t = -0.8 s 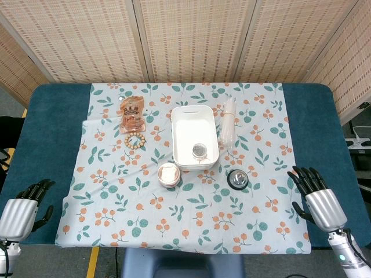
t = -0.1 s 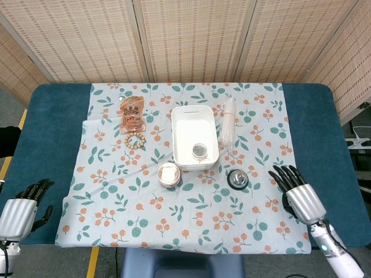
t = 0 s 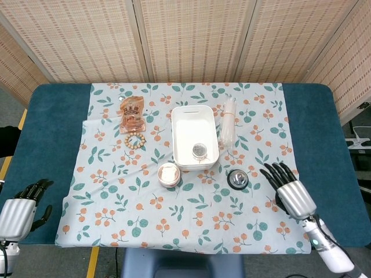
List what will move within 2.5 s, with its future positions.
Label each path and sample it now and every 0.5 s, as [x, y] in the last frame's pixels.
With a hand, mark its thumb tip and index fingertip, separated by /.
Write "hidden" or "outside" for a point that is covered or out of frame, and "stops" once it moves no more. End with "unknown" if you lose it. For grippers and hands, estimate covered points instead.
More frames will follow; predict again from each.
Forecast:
right robot hand: [277, 194]/[260, 170] [261, 190]/[245, 167] [248, 187]/[232, 165] [245, 189]/[229, 168] [255, 189]/[239, 167] [289, 193]/[274, 167]

